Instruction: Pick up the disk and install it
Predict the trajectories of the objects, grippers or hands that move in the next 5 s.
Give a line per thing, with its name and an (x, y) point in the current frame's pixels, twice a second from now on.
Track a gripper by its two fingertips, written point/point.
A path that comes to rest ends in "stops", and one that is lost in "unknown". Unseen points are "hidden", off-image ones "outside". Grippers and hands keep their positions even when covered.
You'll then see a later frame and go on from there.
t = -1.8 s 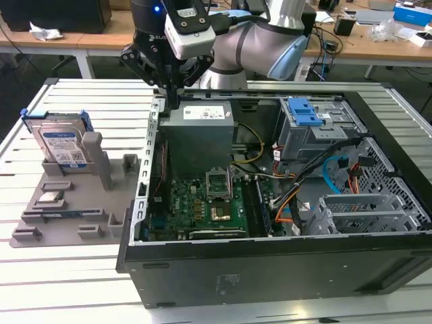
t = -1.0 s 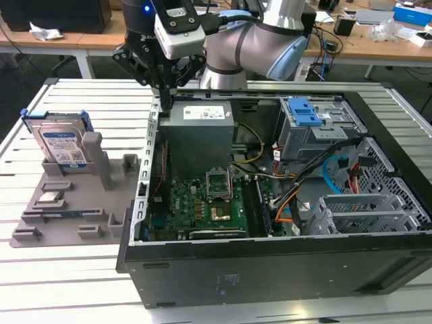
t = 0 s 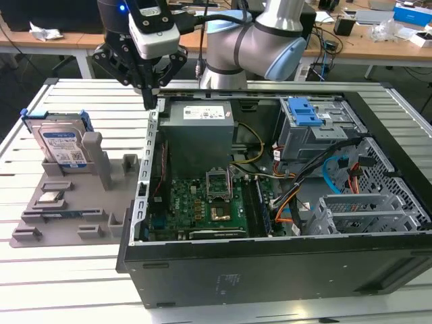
gripper: (159, 118)/(159, 118) (149, 118)/(148, 118) (138, 119)/(138, 119) (131, 119)/(131, 119) (123, 120)/(123, 120) (119, 120)/(118, 120) (112, 120)/(112, 120) (105, 121)/(105, 121) (95, 121)/(95, 121) (88, 122)/(87, 122) (81, 122)/(81, 122)

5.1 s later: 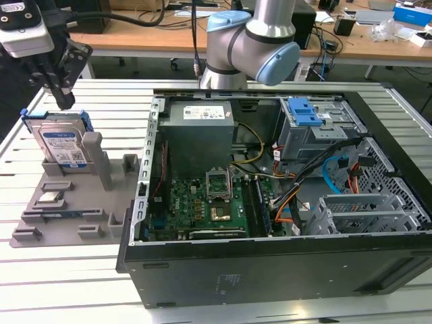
gripper: (80, 122)/(80, 122) (74, 122)/(74, 122) (66, 123)/(66, 123) (60, 123)/(60, 123) (51, 124)/(51, 124) (43, 124)/(43, 124) (37, 124)/(36, 124) (30, 125)/(30, 125) (23, 125)/(23, 125) (17, 126)/(16, 126) (11, 126)/(11, 126)

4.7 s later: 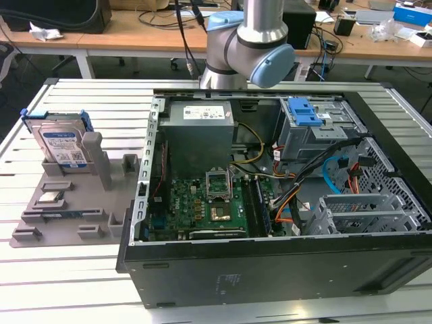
gripper: (15, 126)/(14, 126) (9, 126)/(8, 126) (3, 126)/(2, 126) (1, 126)/(0, 127) stops

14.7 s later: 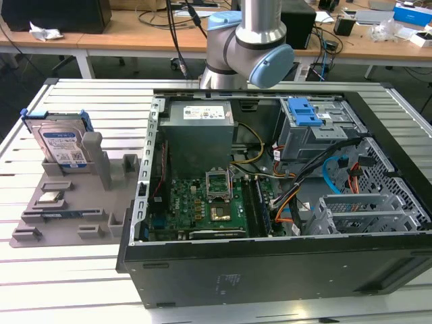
gripper: outside outside outside (7, 113)/outside (17, 109)/(4, 127) (24, 107)/(11, 124) (31, 103)/(19, 120) (35, 102)/(23, 118) (36, 102)/(24, 119) (39, 105)/(28, 121) (43, 108)/(32, 125)

